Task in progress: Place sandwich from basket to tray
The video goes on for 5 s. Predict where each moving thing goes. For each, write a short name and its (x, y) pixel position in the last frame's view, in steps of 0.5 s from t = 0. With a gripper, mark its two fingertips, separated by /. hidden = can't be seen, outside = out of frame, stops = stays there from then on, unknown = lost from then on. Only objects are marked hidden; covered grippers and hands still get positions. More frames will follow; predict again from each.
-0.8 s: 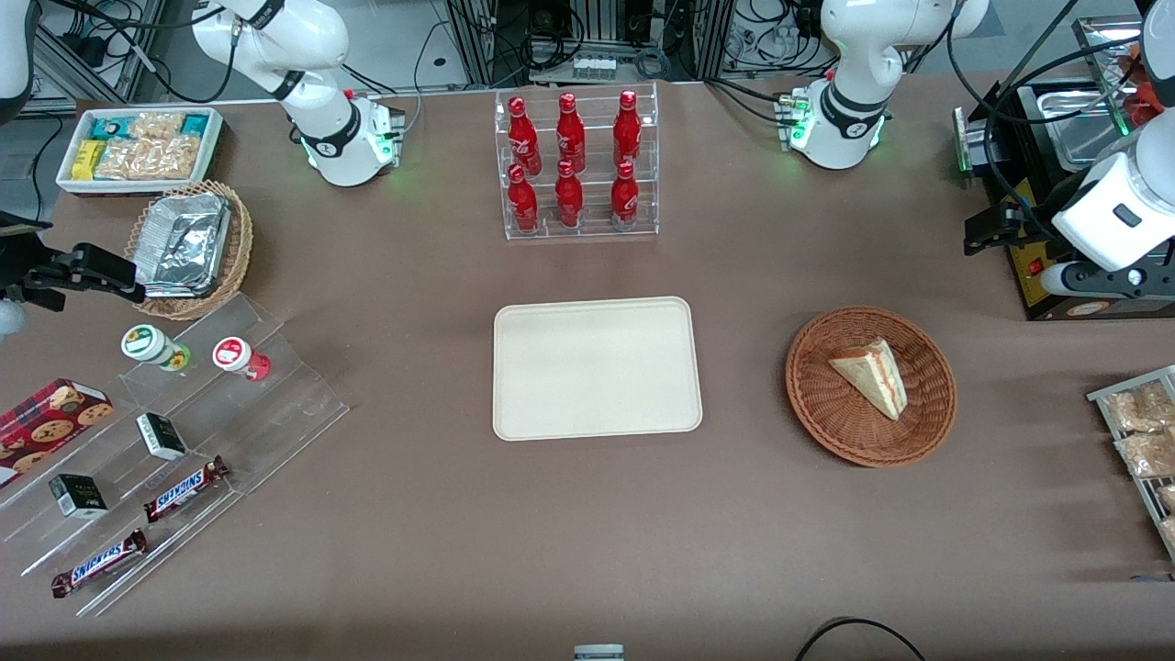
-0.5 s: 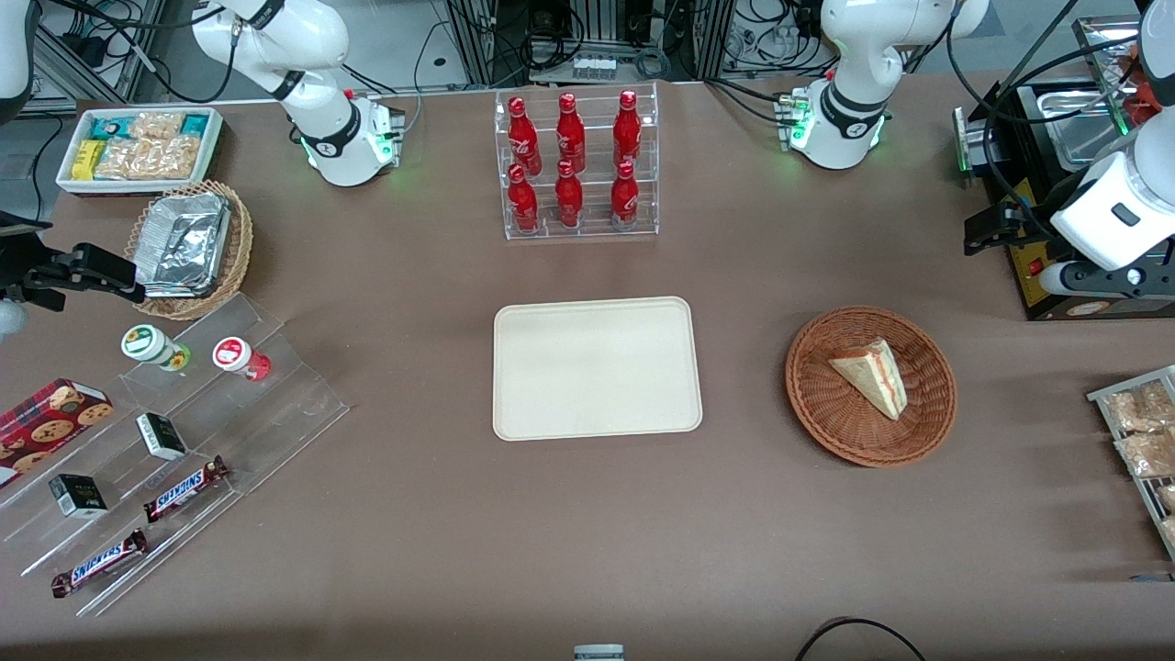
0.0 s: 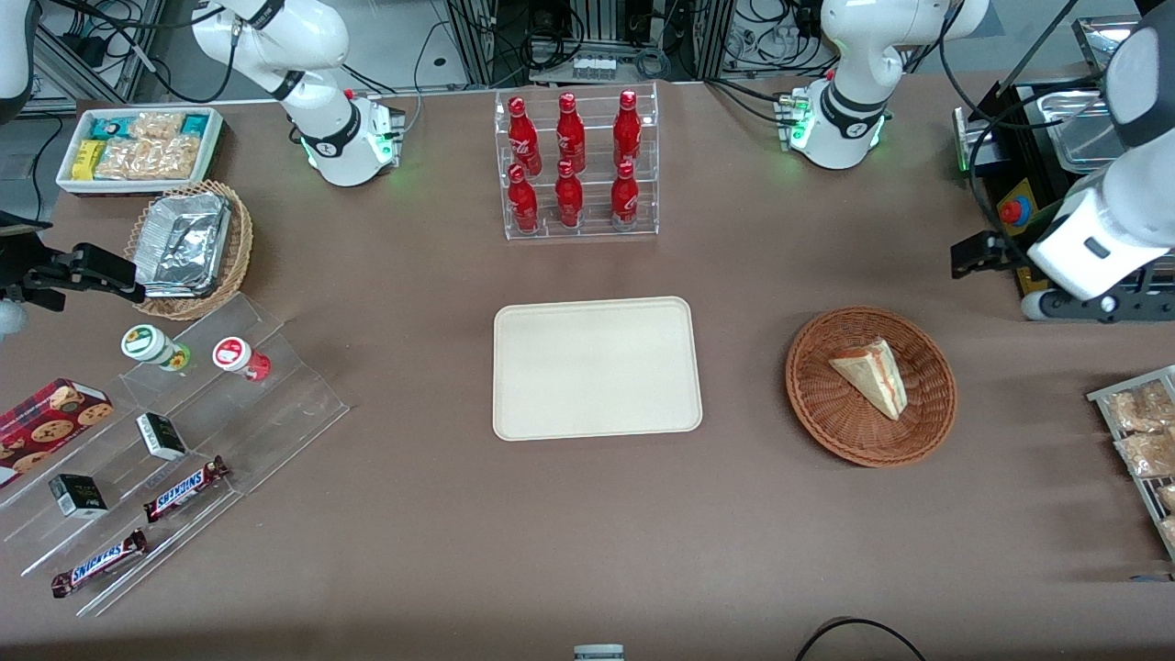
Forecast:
triangular sandwich: (874, 376) (874, 376) (874, 376) (874, 376) (874, 376) (874, 376) (874, 376) (874, 376) (872, 378) (859, 367) (799, 362)
gripper: (956, 273)/(1028, 275) (925, 310)/(989, 305) (902, 330)/(960, 321) (886, 355)/(932, 330) (877, 373)/(913, 341) (865, 376)/(900, 345) (859, 378)/(893, 347) (857, 376)/(881, 353) (864, 367)/(872, 360) (864, 349)/(871, 344) (796, 340)/(804, 337)

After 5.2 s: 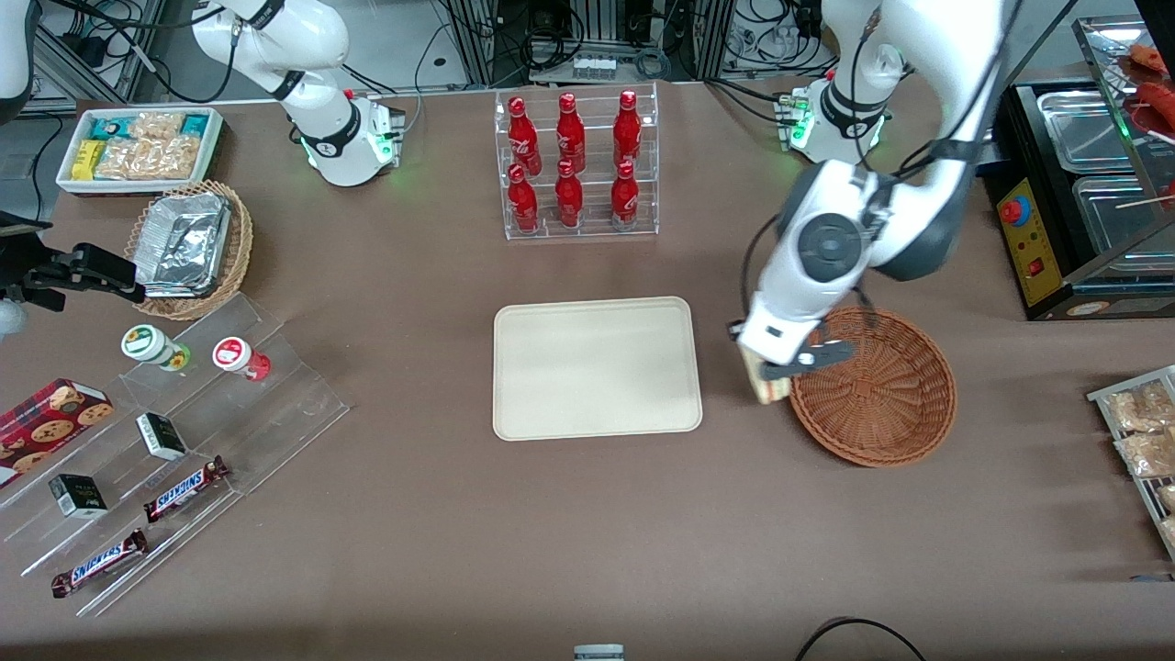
triangular sandwich: (766, 362) (674, 358) (632, 357) (605, 362) stops
gripper: (760, 338)/(768, 336) (669, 332)/(677, 331) (627, 333)/(636, 333) (602, 340)/(610, 340) (595, 338)/(603, 337) (594, 340)/(602, 339) (595, 345)/(607, 344) (572, 348)/(616, 346) (569, 337)/(623, 333) (633, 341)/(693, 336) (753, 339)/(820, 342)

